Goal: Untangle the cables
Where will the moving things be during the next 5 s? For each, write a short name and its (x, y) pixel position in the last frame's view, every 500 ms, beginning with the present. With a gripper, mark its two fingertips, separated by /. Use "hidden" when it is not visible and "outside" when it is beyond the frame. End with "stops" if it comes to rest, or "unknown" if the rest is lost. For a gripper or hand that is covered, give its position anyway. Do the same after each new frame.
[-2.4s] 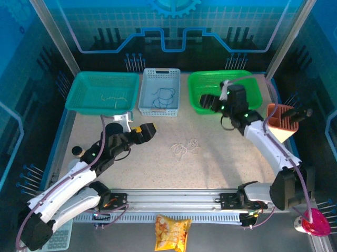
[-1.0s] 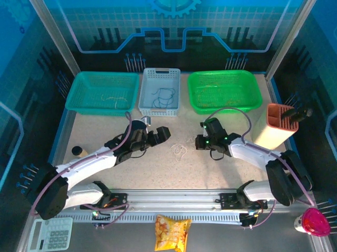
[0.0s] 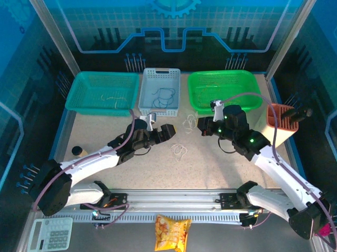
white cable: (191, 123) (188, 121) (187, 120) (186, 118) (186, 117) (187, 117) (185, 117) (181, 119) (184, 119) (197, 113) (197, 109)
robot's left gripper: (165, 134)/(176, 129) (172, 126)/(176, 124) (173, 126)/(176, 123) (175, 125)/(177, 123) (175, 125)/(179, 122) (174, 126)/(178, 122) (170, 126)/(174, 123) (174, 125)/(177, 121) (171, 126)/(171, 126) (159, 129)/(161, 128) (159, 131)/(168, 130)
robot's right gripper: (197, 120)/(197, 120) (195, 117)/(195, 117) (193, 114)/(193, 114) (192, 113)/(192, 113) (191, 113)/(191, 113) (191, 113)/(191, 113) (191, 112)/(191, 112) (184, 115)/(184, 115) (211, 101)/(211, 101) (216, 104)/(216, 104) (207, 98)/(207, 98)

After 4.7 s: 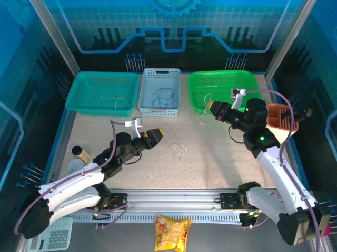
white cable: (204, 110) (192, 109) (185, 112) (181, 118) (177, 123) (182, 122) (177, 117) (176, 118) (178, 120) (179, 115) (179, 116)
robot's left gripper: (158, 131)/(163, 130) (163, 124)/(173, 125) (172, 112)/(180, 113) (177, 101)/(182, 103) (182, 100)/(182, 101) (181, 94)/(181, 94) (178, 90)/(178, 90) (175, 90)/(175, 90) (175, 89)/(175, 90) (158, 83)/(158, 83) (141, 79)/(141, 79)
robot's right gripper: (209, 103)/(209, 103) (206, 96)/(206, 96) (197, 103)/(197, 103) (189, 109)/(189, 109) (185, 111)/(185, 111) (187, 120)/(190, 116) (189, 131)/(195, 129) (175, 137)/(182, 135) (177, 134)/(177, 134) (190, 134)/(190, 134) (200, 135)/(200, 135)

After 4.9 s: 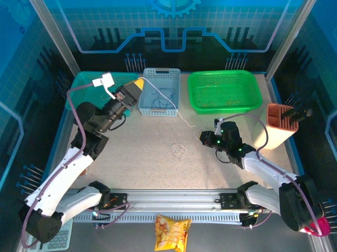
white cable: (181, 117) (172, 114) (104, 71) (114, 66) (94, 71) (102, 85) (109, 96) stops
white cable: (180, 151) (180, 151) (180, 151) (180, 151) (180, 151) (180, 151) (180, 151) (180, 151) (179, 151) (178, 145) (179, 135)
robot's left gripper: (142, 80)/(142, 80) (136, 63)/(136, 63) (109, 27)/(109, 27) (84, 29)/(84, 29) (89, 37)/(90, 36) (78, 66)/(92, 54) (111, 78)/(124, 68) (131, 114)/(142, 105) (134, 113)/(145, 105) (135, 113)/(146, 104) (148, 116)/(155, 107)
robot's right gripper: (200, 135)/(200, 135) (194, 133)/(197, 133) (191, 130)/(200, 131) (194, 132)/(204, 132) (195, 136)/(205, 136) (193, 140)/(204, 140) (188, 149)/(199, 147) (184, 152)/(193, 149) (183, 150)/(189, 148) (185, 147)/(185, 147) (188, 125)/(188, 125)

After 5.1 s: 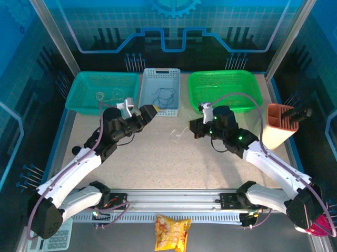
white cable: (180, 132) (176, 125) (175, 126) (175, 128) (174, 128) (174, 127) (176, 125) (176, 125) (182, 120) (191, 113) (187, 115)
robot's left gripper: (150, 118)/(158, 109) (156, 125)/(164, 119) (156, 125)/(164, 126) (158, 128)/(166, 130) (162, 129)/(169, 131) (165, 127)/(170, 129) (167, 128)/(168, 129) (167, 129)/(171, 130) (168, 131)/(168, 131) (158, 141)/(158, 141) (155, 141)/(155, 141)
robot's right gripper: (189, 123)/(189, 123) (188, 114)/(188, 114) (187, 114)/(187, 114) (186, 115)/(186, 115) (185, 114)/(185, 114) (185, 114)/(185, 114) (188, 111)/(188, 111) (188, 111)/(188, 111) (205, 100)/(205, 100) (235, 86)/(235, 86) (234, 88)/(234, 88)

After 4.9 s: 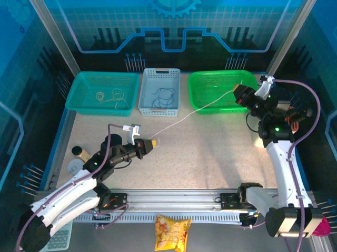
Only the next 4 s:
white cable: (189, 115) (173, 111) (135, 95) (117, 74) (108, 76) (110, 94) (114, 101) stops
robot's left gripper: (155, 141)/(155, 141) (149, 116)/(149, 116) (130, 78)/(130, 78) (104, 53)/(104, 53) (95, 49)/(96, 49) (87, 71)/(103, 63) (102, 80)/(119, 76) (98, 116)/(118, 114) (106, 122)/(124, 121)
robot's right gripper: (235, 86)/(235, 86) (214, 113)/(214, 113) (196, 120)/(206, 124) (199, 121)/(211, 123) (207, 124)/(221, 125) (209, 125)/(224, 126) (213, 122)/(229, 123) (215, 124)/(234, 123) (217, 122)/(236, 120)

